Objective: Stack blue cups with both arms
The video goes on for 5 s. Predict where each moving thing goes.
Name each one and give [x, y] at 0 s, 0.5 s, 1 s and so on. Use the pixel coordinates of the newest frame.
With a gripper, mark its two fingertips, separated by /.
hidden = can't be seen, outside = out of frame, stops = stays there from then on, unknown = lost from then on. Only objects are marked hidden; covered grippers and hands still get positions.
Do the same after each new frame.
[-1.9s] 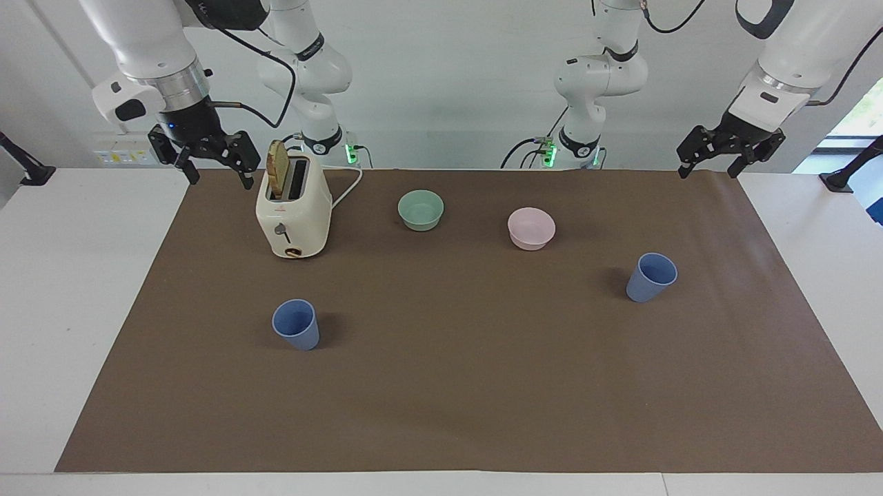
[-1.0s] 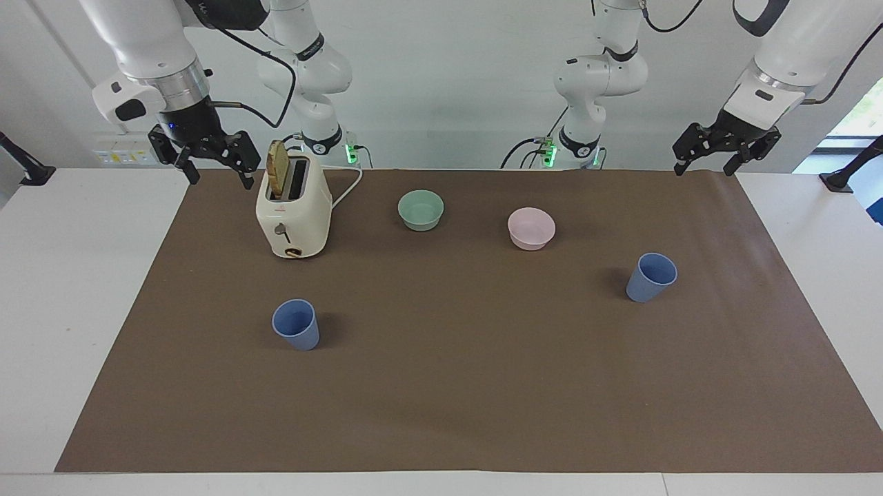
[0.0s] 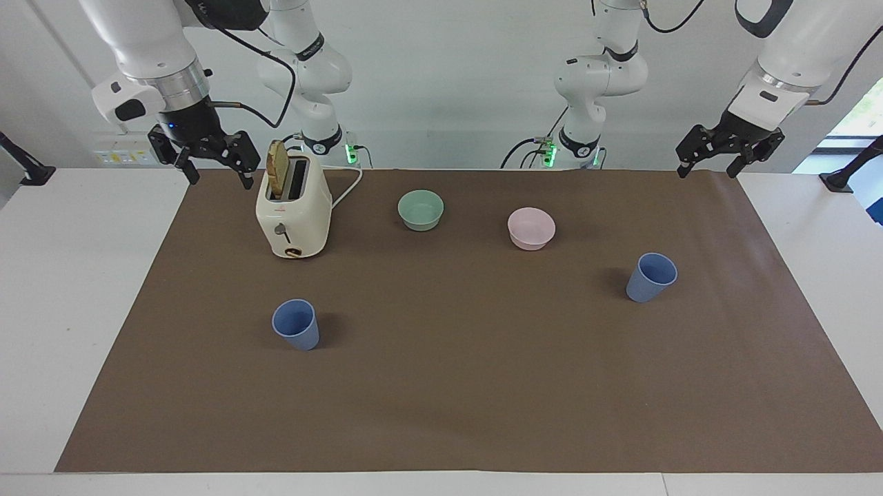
blue cup: [651, 277] [651, 277] [651, 277] [651, 277] [651, 277] [651, 277] [651, 277] [653, 278] [656, 275] [568, 274] [499, 286]
robot's left gripper: [685, 175]/[731, 175] [694, 209]/[737, 206] [694, 232]/[733, 226] [676, 255]/[711, 247] [664, 268]/[696, 259] [658, 274]/[687, 263] [661, 273]/[671, 270] [667, 274]/[669, 274] [675, 267]/[676, 267] [582, 263]/[583, 262] [508, 277]/[509, 276]

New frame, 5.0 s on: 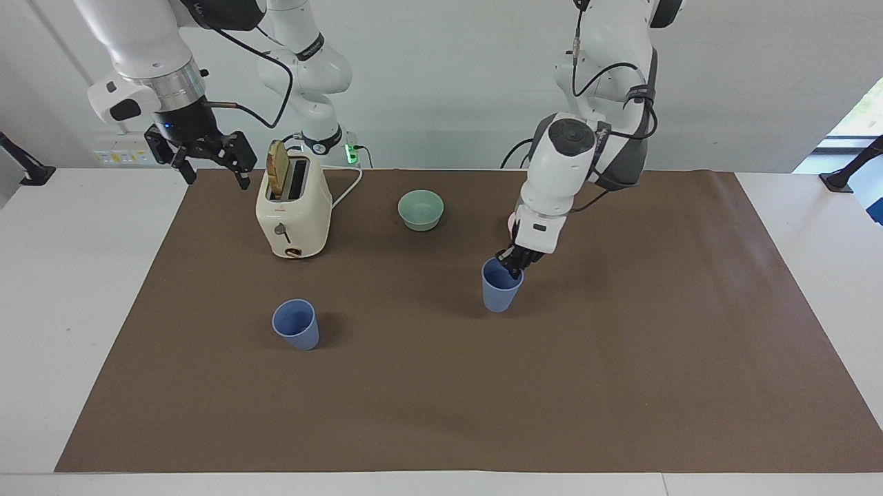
blue cup: [501, 285] [478, 291] [471, 295] stops
robot's left gripper: [512, 276]/[514, 275] [489, 282]/[491, 281] [484, 288]/[486, 287] [477, 290]/[493, 284] [503, 285]/[538, 271] [576, 275]/[613, 263] [628, 267]/[668, 260] [660, 242]/[703, 240] [673, 206]/[718, 205] [682, 180]/[729, 179] [680, 178]/[727, 177]
robot's right gripper: [194, 181]/[244, 186] [189, 180]/[239, 186] [189, 179]/[239, 185] [189, 175]/[239, 181] [189, 175]/[239, 180] [189, 175]/[239, 181] [189, 173]/[238, 179] [192, 199]/[242, 204] [207, 272]/[255, 276] [238, 318]/[283, 320] [260, 322]/[300, 323]

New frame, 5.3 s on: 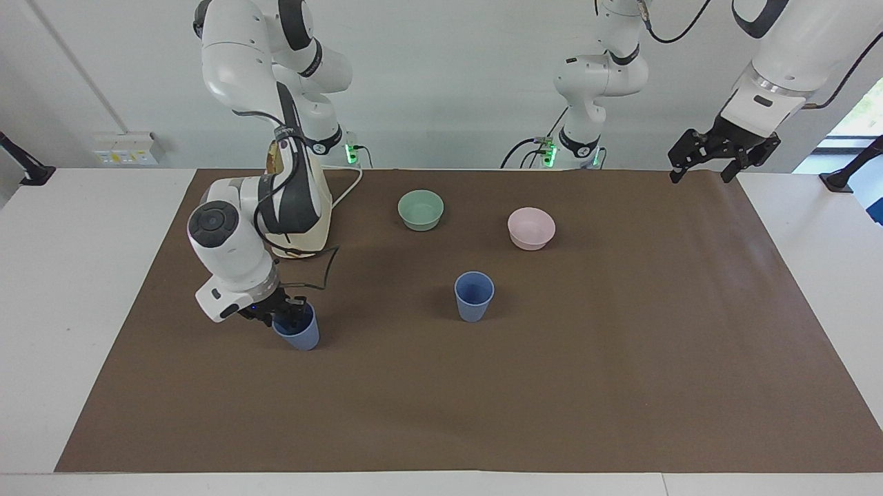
blue cup: [295, 324] [302, 318] [344, 294] [427, 256] [468, 257] [477, 265] [473, 270] [475, 277] [475, 290] stops
robot's right gripper: [270, 323]/[295, 324] [283, 323]/[285, 323] [318, 291]/[320, 291] [411, 252]/[413, 252] [458, 254]/[460, 254] [456, 265]/[458, 265] [455, 269]/[457, 269] [454, 276]/[458, 276] [445, 275]/[472, 274] [373, 251]/[418, 257] [237, 193]/[288, 203]

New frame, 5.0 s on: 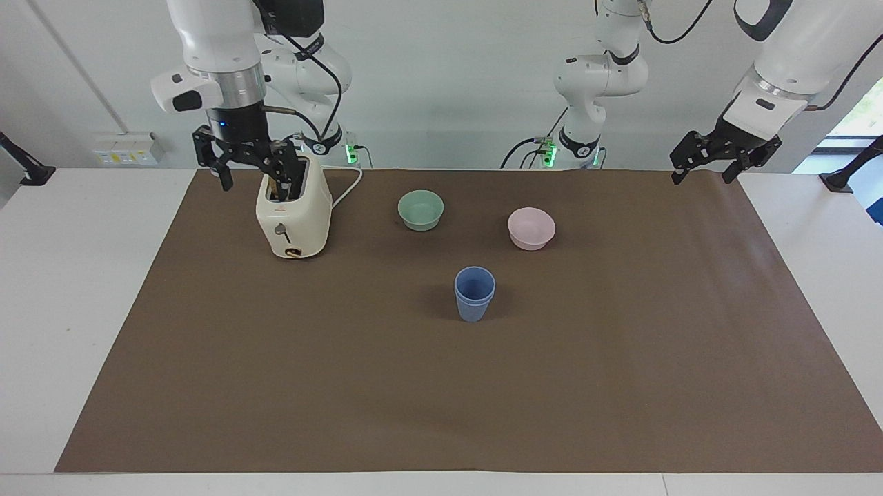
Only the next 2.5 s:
robot's right gripper: [231, 189]/[283, 198] [199, 160]/[251, 167] [201, 156]/[252, 162] [213, 154]/[266, 157] stops

